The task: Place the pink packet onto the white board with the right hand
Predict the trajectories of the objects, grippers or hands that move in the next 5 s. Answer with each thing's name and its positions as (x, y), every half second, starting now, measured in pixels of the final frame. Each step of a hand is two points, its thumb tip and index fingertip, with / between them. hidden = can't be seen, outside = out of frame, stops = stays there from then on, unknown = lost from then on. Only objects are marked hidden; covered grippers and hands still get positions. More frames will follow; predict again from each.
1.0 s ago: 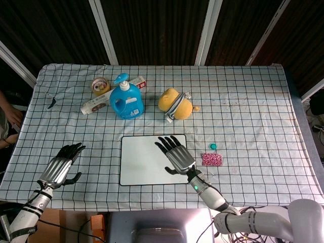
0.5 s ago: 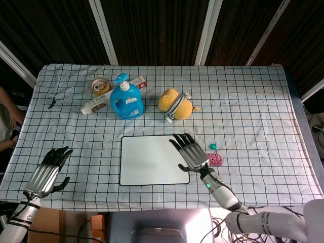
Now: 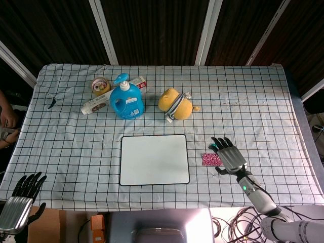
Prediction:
pink patterned packet: (212, 159) (212, 159) (212, 161) (190, 157) (160, 163) stops
small round teal cap: (213, 146) (213, 146) (213, 146) hidden (213, 146) (213, 146) (213, 146) (212, 147) (209, 148) (187, 153) (166, 160)
left robot hand: (45, 204)/(47, 176) (49, 208)/(50, 181) (48, 208)/(49, 181) (45, 208)/(47, 181) (43, 208)/(44, 181) (46, 207)/(47, 181) (47, 207)/(48, 180) (46, 207)/(47, 180) (46, 207)/(46, 179) (44, 207)/(43, 180) (40, 207)/(39, 180)
right robot hand: (216, 168)/(209, 147) (216, 169)/(210, 150) (215, 167)/(212, 154) (193, 164)/(189, 150) (170, 167)/(163, 150) (195, 157)/(190, 141) (214, 153)/(212, 140) (212, 152)/(211, 142) (209, 152)/(208, 143) (187, 158)/(185, 149) (168, 165)/(164, 156)
human hand on the right: (4, 126)/(10, 128) (10, 127)/(15, 128) (11, 126)/(16, 125) (11, 124)/(18, 126) (12, 122)/(19, 125) (10, 121)/(17, 124) (14, 120)/(20, 123) (15, 120)/(22, 123) (16, 119)/(23, 122) (15, 120)/(22, 120) (17, 119)/(23, 120)

